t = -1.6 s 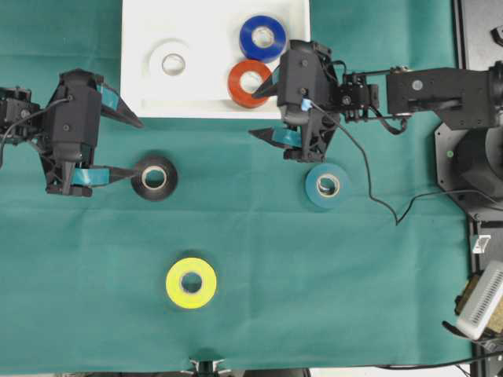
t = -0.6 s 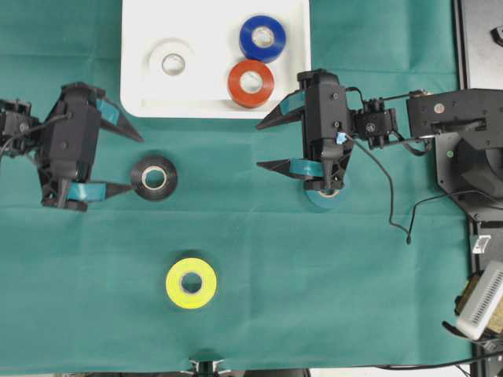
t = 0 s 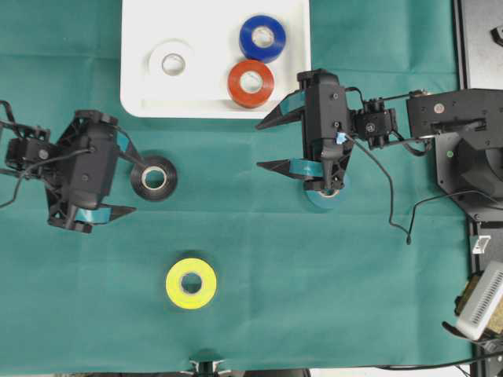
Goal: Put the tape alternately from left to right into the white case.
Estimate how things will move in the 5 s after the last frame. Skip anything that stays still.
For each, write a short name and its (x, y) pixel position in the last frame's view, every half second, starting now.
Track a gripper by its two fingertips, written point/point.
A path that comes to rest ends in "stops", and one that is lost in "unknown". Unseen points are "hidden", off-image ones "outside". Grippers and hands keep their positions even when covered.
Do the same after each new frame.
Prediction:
black tape roll: (154, 178) (154, 178) (154, 178) (152, 178) (151, 176) (155, 165) (163, 141) (185, 105) (202, 77) (205, 80) (208, 84)
robot's left gripper: (145, 165)/(133, 210) (154, 171)/(143, 214) (157, 174)/(146, 215) (152, 193)/(151, 196) (150, 192)/(150, 195) (152, 187)/(151, 191) (163, 159)/(163, 162) (189, 122)/(189, 125) (206, 89)/(206, 92) (210, 85)/(209, 90) (212, 64)/(208, 111)

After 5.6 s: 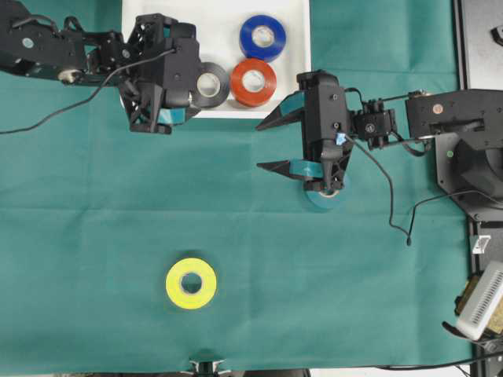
teal tape roll: (328, 185) (328, 185) (328, 185) (328, 185) (328, 185) (328, 185) (328, 185) (328, 185) (327, 186) (320, 192) (311, 194)
robot's left gripper: (204, 64)/(201, 112) (197, 85)/(191, 133) (181, 117)/(171, 165) (165, 141)/(155, 188) (165, 144)/(154, 191) (167, 143)/(156, 191) stops
robot's right gripper: (262, 164)/(262, 124) (261, 164)/(262, 124) (262, 164)/(262, 124) (262, 164)/(262, 124) (268, 178)/(267, 138) (301, 204)/(298, 166) (323, 217)/(323, 180) (329, 213)/(330, 178) (321, 215)/(325, 181) (318, 198)/(318, 198) (311, 199)/(311, 199)

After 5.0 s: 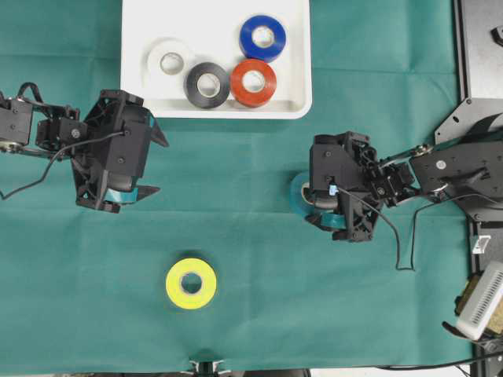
teal tape roll: (311, 194) (298, 195) (263, 151) (248, 93) (243, 56) (240, 24) (232, 26) (225, 29) (221, 27) stops
robot's right gripper: (311, 199)/(311, 199) (300, 200)/(300, 200) (266, 160)/(266, 160) (248, 94)/(248, 94) (239, 46)/(239, 46) (241, 25)/(241, 25) (241, 23)/(241, 23) (236, 29)/(244, 14) (229, 42)/(248, 9) (232, 91)/(245, 52) (252, 130)/(258, 90)

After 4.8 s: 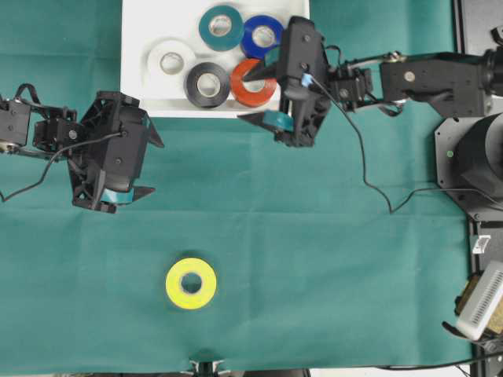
robot's left gripper: (164, 144)/(153, 192) (164, 144)/(154, 192) (163, 145)/(154, 192) (162, 153)/(153, 201) (155, 190)/(146, 238) (159, 209)/(152, 256) (171, 228)/(178, 271) (178, 240)/(189, 283) (177, 241)/(190, 283) (183, 244)/(197, 285) (189, 261)/(190, 265)
robot's right gripper: (242, 117)/(249, 77) (269, 152)/(271, 111) (281, 171)/(279, 129) (281, 171)/(279, 129) (281, 171)/(279, 129) (282, 171)/(280, 129) (286, 173)/(284, 131) (290, 174)/(288, 133) stops

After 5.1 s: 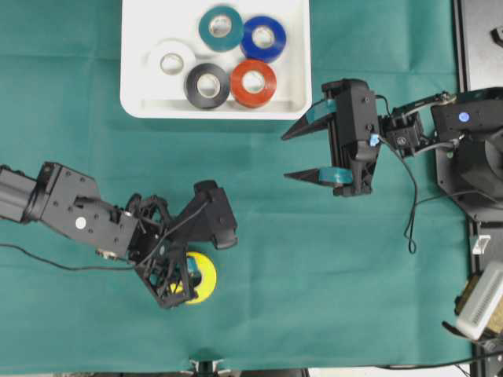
yellow tape roll: (191, 277) (191, 278) (184, 255) (183, 172) (181, 93) (175, 30) (173, 31) (173, 30) (171, 23) stops
robot's left gripper: (189, 261)/(190, 265) (191, 263)/(192, 267) (185, 245)/(186, 249) (187, 154)/(189, 158) (178, 70)/(180, 74) (168, 11)/(170, 14) (167, 12)/(169, 15) (157, 1)/(175, 32) (161, 34)/(174, 66) (168, 109)/(172, 146) (165, 131)/(165, 168)

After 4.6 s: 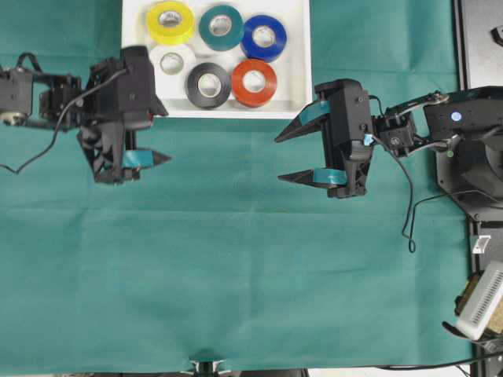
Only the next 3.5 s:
robot's left gripper: (168, 119)/(170, 155) (163, 130)/(163, 168) (158, 129)/(158, 167) (142, 125)/(141, 163) (115, 118)/(113, 157) (91, 113)/(89, 154) (62, 107)/(59, 149) (44, 104)/(41, 146)
robot's right gripper: (284, 176)/(281, 136) (283, 177)/(280, 136) (283, 177)/(280, 136) (295, 171)/(292, 129) (317, 169)/(313, 125) (343, 166)/(338, 120) (359, 166)/(353, 120) (361, 167)/(355, 121)

